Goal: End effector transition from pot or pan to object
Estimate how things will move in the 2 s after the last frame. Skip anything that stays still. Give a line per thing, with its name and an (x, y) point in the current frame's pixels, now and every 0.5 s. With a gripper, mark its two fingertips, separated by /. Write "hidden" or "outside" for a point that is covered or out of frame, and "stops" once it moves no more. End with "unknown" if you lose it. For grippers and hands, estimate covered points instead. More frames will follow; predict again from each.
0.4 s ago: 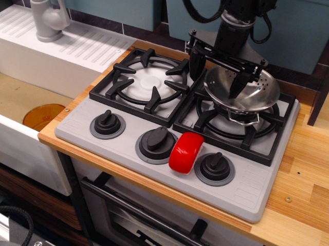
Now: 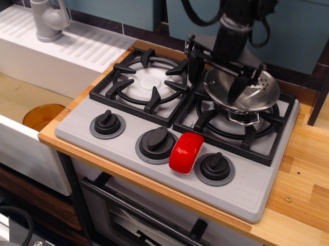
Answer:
black gripper: (193, 83)/(230, 102) (195, 76)/(235, 96) (188, 71)/(233, 92) (159, 113)/(205, 133) (158, 144)/(201, 162)

